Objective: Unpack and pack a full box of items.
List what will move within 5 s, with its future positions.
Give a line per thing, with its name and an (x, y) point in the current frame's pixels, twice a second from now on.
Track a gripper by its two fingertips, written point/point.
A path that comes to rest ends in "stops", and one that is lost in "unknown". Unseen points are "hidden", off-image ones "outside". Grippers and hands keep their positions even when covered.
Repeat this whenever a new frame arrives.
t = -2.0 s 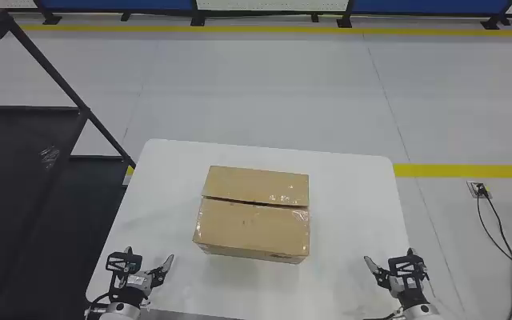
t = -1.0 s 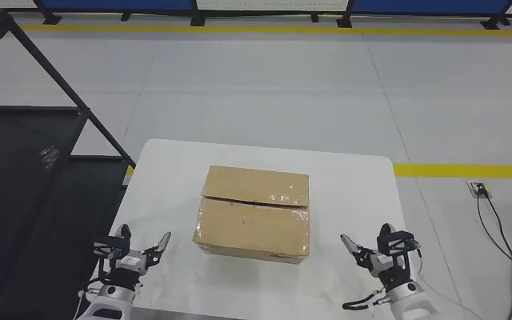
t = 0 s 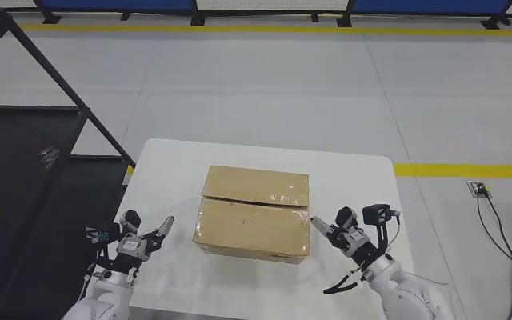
robot's left gripper: (130, 212)/(174, 219) (129, 211)/(169, 217) (129, 212)/(170, 217) (129, 209)/(168, 217) (141, 213)/(182, 232) (161, 228)/(198, 258) (163, 229)/(199, 259) (164, 229)/(201, 259) (170, 233)/(206, 265) (175, 236)/(210, 269) (175, 238)/(210, 272)
robot's right gripper: (310, 220)/(342, 211) (300, 211)/(316, 209) (312, 210)/(311, 209) (316, 252)/(307, 229) (304, 287)/(301, 255) (296, 277)/(295, 252) (300, 252)/(300, 236) (292, 222)/(294, 226) (286, 203)/(291, 220) (284, 179)/(295, 198) (274, 155)/(295, 170)

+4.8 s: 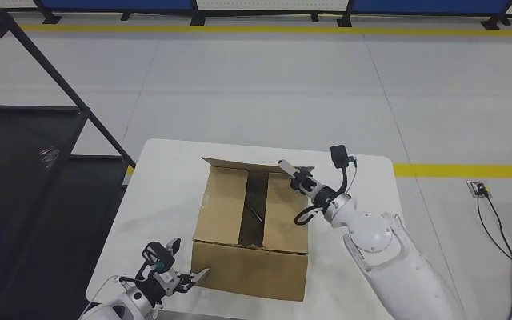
robot's left gripper: (176, 238)/(211, 272) (175, 239)/(210, 271) (183, 237)/(217, 271) (179, 238)/(214, 272) (180, 238)/(214, 272) (171, 233)/(208, 265) (144, 228)/(185, 246) (144, 229)/(185, 248) (149, 231)/(191, 255) (163, 222)/(207, 250) (159, 207)/(204, 230)
robot's right gripper: (280, 161)/(296, 178) (274, 155)/(295, 170) (276, 141)/(294, 161) (276, 127)/(291, 153) (270, 135)/(288, 161) (270, 124)/(280, 149) (238, 163)/(253, 178) (228, 182)/(248, 197) (224, 173)/(239, 193) (211, 158)/(223, 180) (195, 155)/(208, 178)

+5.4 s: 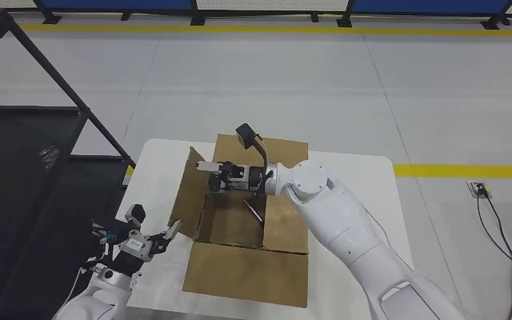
robot's left gripper: (136, 206)/(183, 222) (120, 217)/(166, 227) (128, 221)/(171, 230) (122, 216)/(166, 227) (115, 209)/(164, 224) (149, 197)/(194, 232) (209, 197)/(243, 231) (221, 202)/(254, 232) (248, 214)/(275, 229) (262, 219)/(282, 228) (271, 216)/(289, 228)
robot's right gripper: (199, 164)/(211, 181) (234, 160)/(237, 175) (267, 167)/(256, 178) (270, 165)/(259, 176) (275, 169)/(261, 180) (303, 185)/(285, 180) (330, 189)/(311, 183) (330, 187)/(310, 181) (366, 186)/(340, 181) (375, 191)/(347, 184) (383, 194)/(351, 186)

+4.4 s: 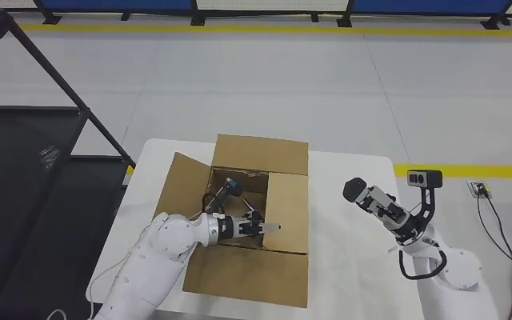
robot's left gripper: (260, 219)/(280, 227) (270, 218)/(288, 229) (284, 205)/(301, 221) (308, 206)/(329, 224) (319, 213)/(347, 230) (323, 211)/(352, 226) (304, 186)/(329, 205) (202, 169)/(212, 184) (153, 183)/(152, 196) (153, 182)/(153, 191) (146, 184)/(140, 195)
robot's right gripper: (374, 190)/(346, 183) (381, 194)/(351, 186) (403, 192)/(366, 184) (430, 202)/(388, 192) (449, 206)/(403, 196) (452, 203)/(405, 197) (441, 202)/(397, 184) (340, 205)/(329, 179) (283, 205)/(293, 181) (246, 228)/(267, 194) (242, 228)/(274, 199)

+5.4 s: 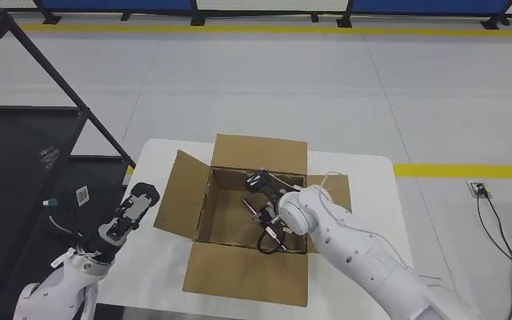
round metal flange: (274, 209) (274, 209) (273, 209) (309, 205) (344, 201) (374, 200) (382, 212) (382, 216) (382, 217) hidden (382, 217)
robot's left gripper: (151, 186)/(145, 199) (152, 185)/(148, 200) (152, 185)/(148, 199) (159, 184)/(156, 197) (166, 183)/(163, 197) (168, 184)/(166, 198) (167, 183)/(165, 196) (167, 182)/(166, 194) (163, 182)/(161, 193) (146, 187)/(139, 199) (138, 191)/(129, 203)
robot's right gripper: (251, 220)/(285, 195) (255, 220)/(288, 198) (261, 213)/(279, 202) (254, 208)/(268, 198) (304, 191)/(324, 184) (365, 195)/(384, 198) (373, 207)/(391, 211) (367, 211)/(394, 218) (363, 178)/(409, 189) (263, 185)/(306, 160) (240, 220)/(268, 194)

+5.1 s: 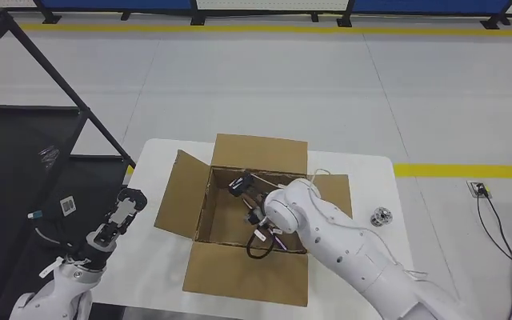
metal rod with black band: (265, 225) (265, 225) (265, 225) (263, 223) (257, 217) (257, 206) (310, 203) (331, 213) (348, 220) (357, 224) (354, 226)
robot's right gripper: (243, 223)/(268, 199) (253, 227)/(268, 213) (257, 230)/(270, 218) (261, 227)/(266, 223) (253, 216)/(255, 214) (248, 206)/(250, 204) (310, 197)/(313, 196) (327, 210)/(329, 210) (347, 217)/(350, 217) (354, 224)/(356, 224) (345, 224)/(355, 225)

